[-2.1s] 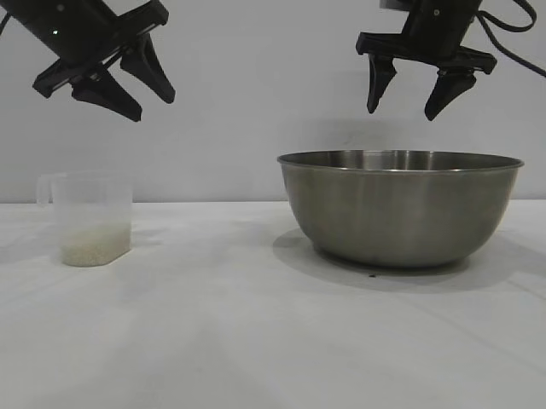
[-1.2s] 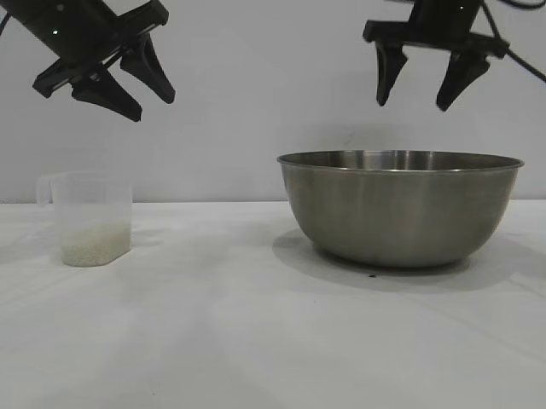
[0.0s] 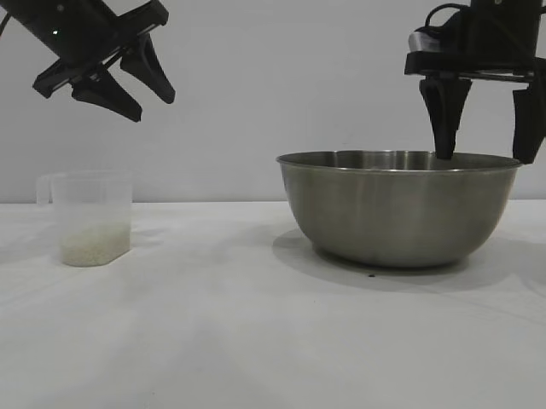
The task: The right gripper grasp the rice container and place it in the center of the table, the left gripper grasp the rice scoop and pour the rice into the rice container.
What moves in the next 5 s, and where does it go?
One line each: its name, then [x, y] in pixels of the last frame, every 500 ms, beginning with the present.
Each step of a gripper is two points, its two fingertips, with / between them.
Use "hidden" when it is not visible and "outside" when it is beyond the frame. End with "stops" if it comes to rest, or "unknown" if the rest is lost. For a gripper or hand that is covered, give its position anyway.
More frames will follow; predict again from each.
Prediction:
stainless steel bowl: [400, 209] [378, 210] [356, 211] [306, 214] [286, 216] stops
right gripper: [444, 158]/[523, 163] [447, 175]/[495, 179] [450, 192]/[468, 194] [411, 205]/[420, 206] [384, 198]/[411, 202] [354, 180]/[427, 189] [402, 108]/[471, 111] [479, 51]/[544, 52] outside outside outside

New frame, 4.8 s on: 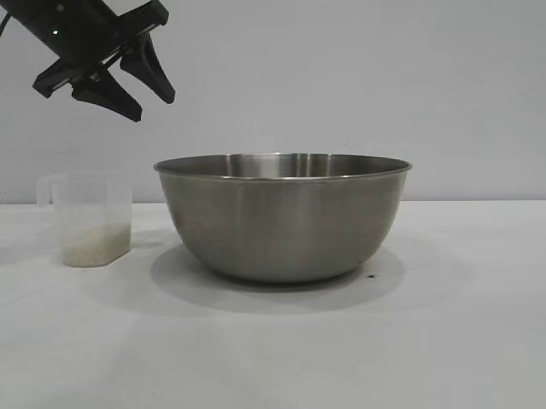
left gripper: [138, 118]/[171, 100] [138, 118]/[171, 100] [130, 117]/[162, 103] [89, 42]/[122, 22] outside outside outside outside outside outside [17, 186]/[2, 194]

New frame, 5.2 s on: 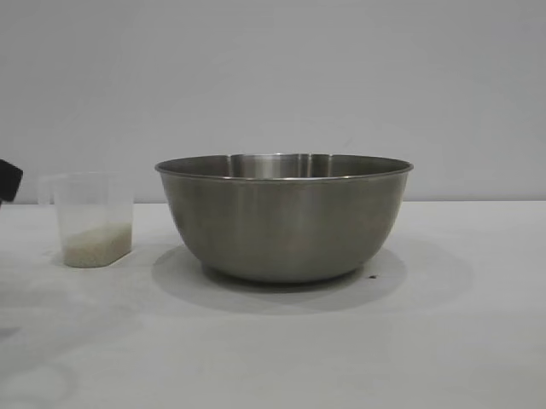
clear plastic measuring cup: [90, 218] [90, 218] [90, 218] [90, 218] [90, 218] [96, 218] [104, 212] [120, 172] [165, 82] [206, 56] [246, 38]
left gripper: [17, 186]/[2, 194] [20, 192]/[3, 198] [11, 174]/[9, 199] [35, 157]/[33, 181] [53, 183]/[45, 198] [77, 189]/[62, 197] [89, 186]/[74, 189] [104, 148]/[94, 147] [142, 63]/[145, 49] [188, 21]/[188, 17] [239, 0]/[237, 0]

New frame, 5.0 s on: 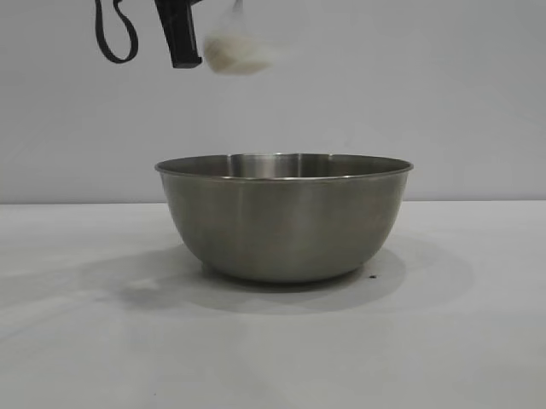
clear plastic measuring cup: [246, 38] [248, 59] [251, 80] [245, 87] [239, 92] [234, 87] [210, 77] [186, 66] [134, 55] [95, 108] [92, 137]
left gripper: [239, 0]/[237, 0] [259, 16]/[260, 11] [278, 32]/[283, 21] [283, 35]/[285, 28] [287, 37]/[277, 47] [280, 34]/[270, 44] [238, 35]/[227, 40] [195, 36]/[184, 35] [148, 27]/[136, 28] [109, 82]/[95, 84] [106, 105]/[93, 108]

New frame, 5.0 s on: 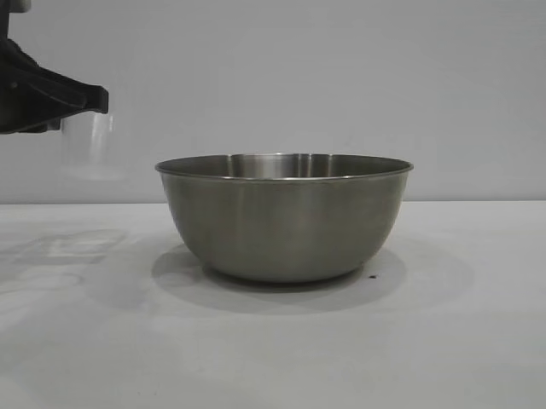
clear plastic measuring cup: [92, 132] [89, 189] [87, 215] stops
left gripper: [107, 101]/[93, 103] [103, 155]/[87, 160] [87, 186]/[57, 200] [26, 239]/[2, 256] outside outside [24, 104]/[0, 119] outside outside outside outside

